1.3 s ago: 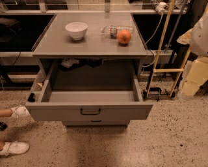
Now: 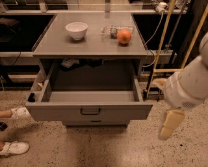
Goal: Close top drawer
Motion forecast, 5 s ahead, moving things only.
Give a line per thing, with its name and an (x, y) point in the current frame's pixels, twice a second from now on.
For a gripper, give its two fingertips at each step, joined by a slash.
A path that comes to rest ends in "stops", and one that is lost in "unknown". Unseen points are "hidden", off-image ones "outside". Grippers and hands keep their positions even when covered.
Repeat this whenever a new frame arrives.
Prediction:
gray drawer with black handle: (90, 91) (90, 91) (90, 91) (90, 91) (90, 89) (91, 87) (91, 86) (92, 84) (92, 80) (92, 77) (92, 77)
robot gripper with yellow fingers: (163, 138)/(153, 82) (148, 158)/(142, 110) (136, 166)/(137, 127) (134, 153)/(142, 114) (130, 145)/(139, 106) (123, 139)/(132, 102) (119, 136)/(128, 100) (116, 129)/(125, 96) (109, 115)/(119, 85) (101, 102)/(112, 74) (101, 100)/(112, 72)

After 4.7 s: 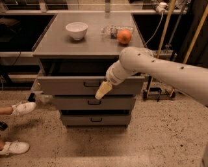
robot gripper with yellow fingers: (98, 98)/(109, 70) (102, 101)/(113, 73) (110, 111)/(122, 81) (109, 117)/(120, 85) (106, 113)/(116, 83) (107, 108)/(117, 81) (105, 99)/(117, 76) (103, 98)/(116, 75) (101, 95)/(114, 73) (103, 100)/(116, 80) (104, 102)/(114, 94)

